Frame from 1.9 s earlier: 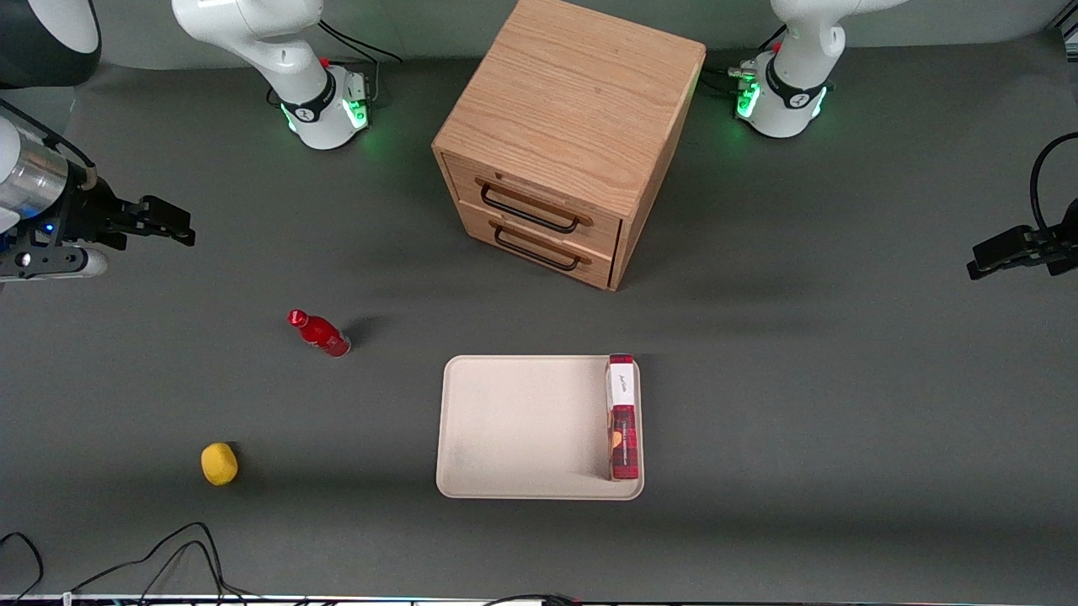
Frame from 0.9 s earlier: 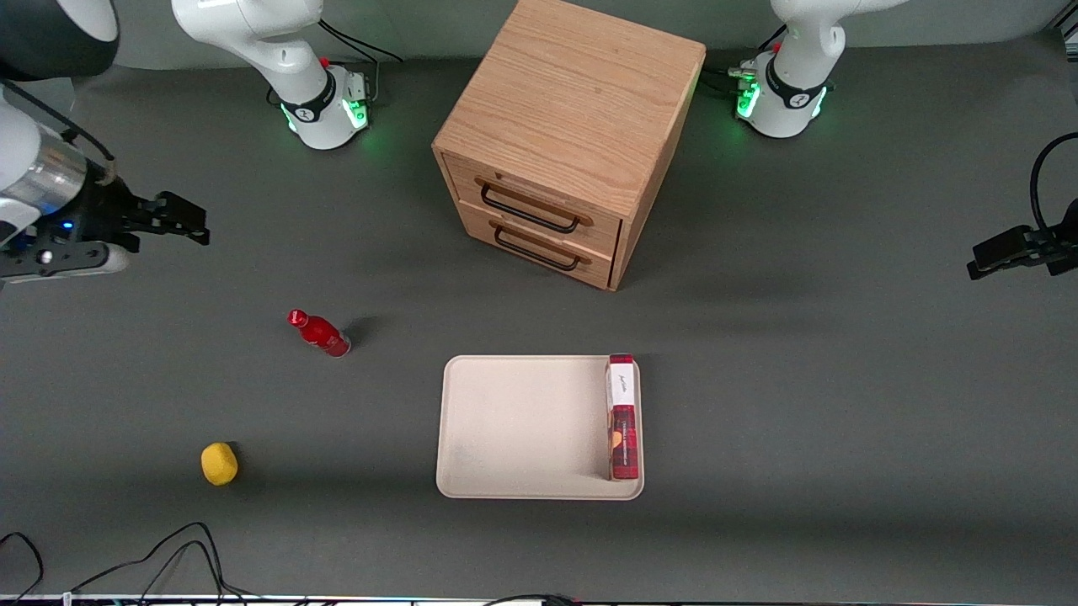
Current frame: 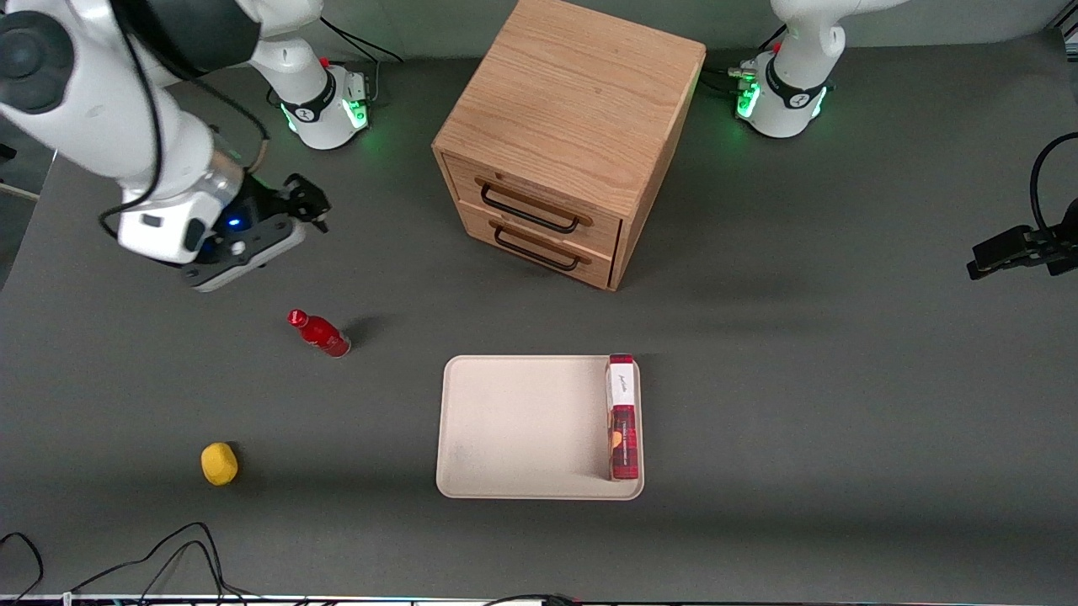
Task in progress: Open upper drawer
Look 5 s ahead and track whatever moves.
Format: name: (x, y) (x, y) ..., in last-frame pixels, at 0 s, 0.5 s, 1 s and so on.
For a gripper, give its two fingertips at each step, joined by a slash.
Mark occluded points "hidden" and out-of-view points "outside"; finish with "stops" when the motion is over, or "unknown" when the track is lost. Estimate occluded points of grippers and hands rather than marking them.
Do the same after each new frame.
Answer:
left gripper: (327, 224)/(325, 199) (425, 196)/(408, 174) (492, 206)/(468, 184) (515, 204)/(490, 182) (533, 203)/(508, 179) (536, 204)/(510, 182) (539, 201)/(519, 179) (539, 207)/(523, 188) (537, 210)/(526, 195) (533, 214)/(525, 203) (531, 217)/(522, 207)

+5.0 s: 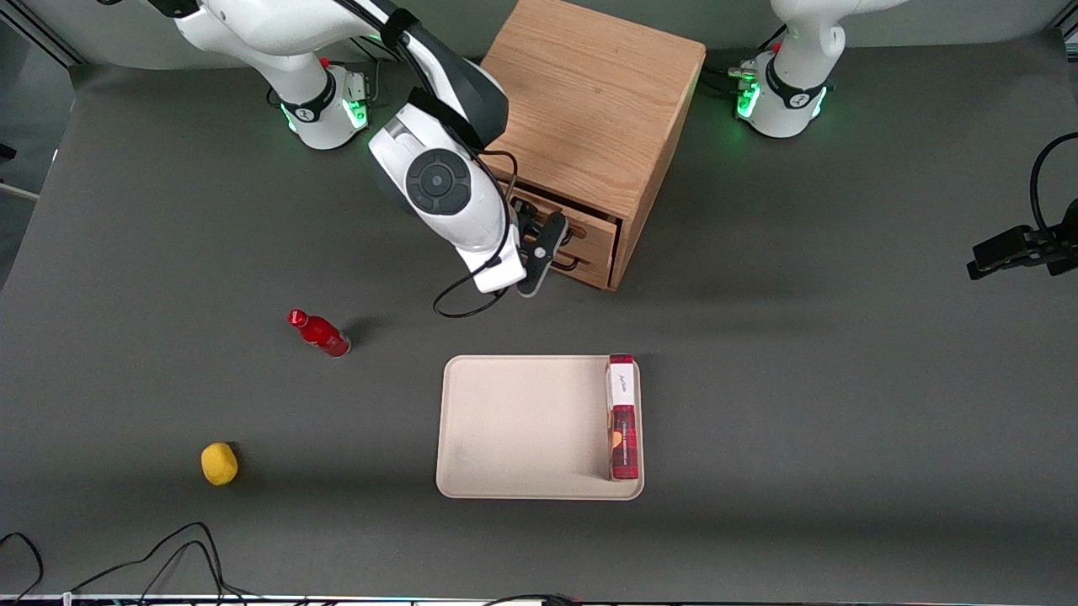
wooden upper drawer with black handle: (552, 163) (545, 179) (544, 185) (537, 197) (533, 205) (527, 217) (522, 228) (517, 239) (510, 251) (506, 257) (501, 263)
left gripper: (531, 217)/(522, 207) (522, 230)/(514, 218) (518, 235)/(510, 223) (512, 248)/(503, 236) (507, 256)/(499, 244) (499, 269)/(491, 257) (491, 280)/(483, 269) (484, 292)/(476, 281) (473, 303)/(465, 293) (467, 308)/(459, 297) (461, 313)/(453, 305)

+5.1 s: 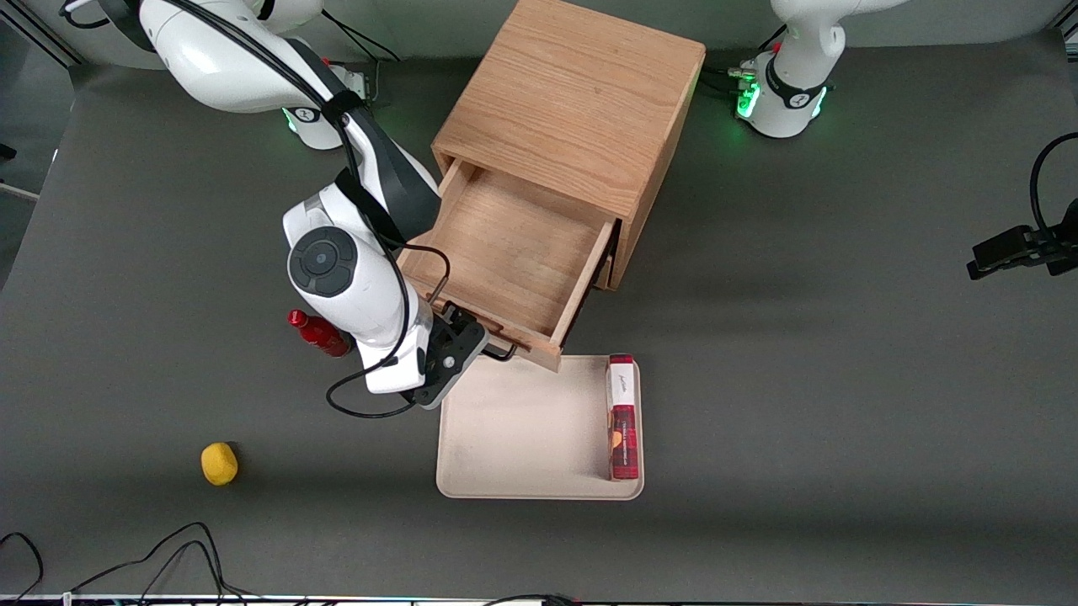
left gripper: (460, 315)/(451, 306) (455, 325)/(447, 316) (453, 328)/(445, 318) (459, 320)/(448, 310) (461, 315)/(448, 305) (459, 311)/(443, 301) (457, 308)/(439, 297) (445, 302)/(425, 287) (380, 302)/(368, 284) (301, 303)/(300, 286) (258, 291)/(256, 275)

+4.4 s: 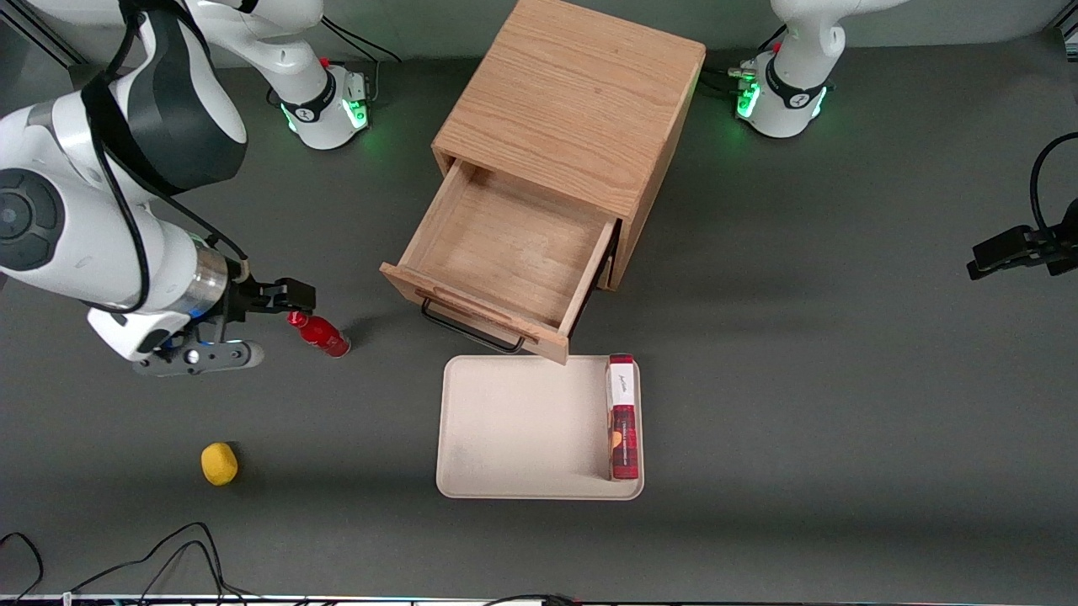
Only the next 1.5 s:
left gripper: (313, 306)/(312, 290) (270, 294)/(268, 278) (226, 282)/(225, 267) (189, 257)/(185, 238)

